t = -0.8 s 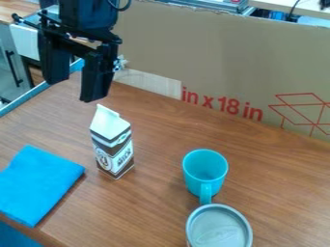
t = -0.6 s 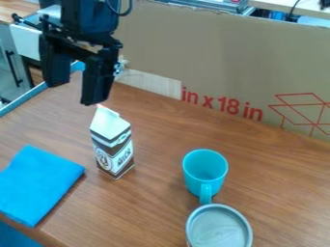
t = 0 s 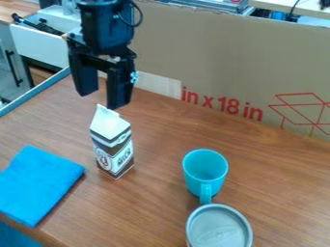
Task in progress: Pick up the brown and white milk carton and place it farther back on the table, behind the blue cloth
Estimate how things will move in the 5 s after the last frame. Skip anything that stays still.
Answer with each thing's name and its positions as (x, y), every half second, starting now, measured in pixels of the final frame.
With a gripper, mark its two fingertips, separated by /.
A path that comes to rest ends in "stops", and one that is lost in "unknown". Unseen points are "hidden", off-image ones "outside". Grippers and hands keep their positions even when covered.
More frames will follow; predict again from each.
brown and white milk carton: (112, 143) (112, 143) (112, 143) (114, 144) (115, 128) (115, 107) (106, 90) (97, 90) (93, 97) (90, 102) (91, 103)
black robot gripper: (90, 92)/(117, 106) (98, 103)/(121, 115) (96, 104)/(119, 116) (95, 117)/(119, 129) (93, 107)/(119, 120) (91, 90)/(117, 103) (85, 74)/(111, 85) (79, 75)/(105, 85) (76, 81)/(101, 90) (70, 82)/(96, 89) (63, 73)/(90, 81)

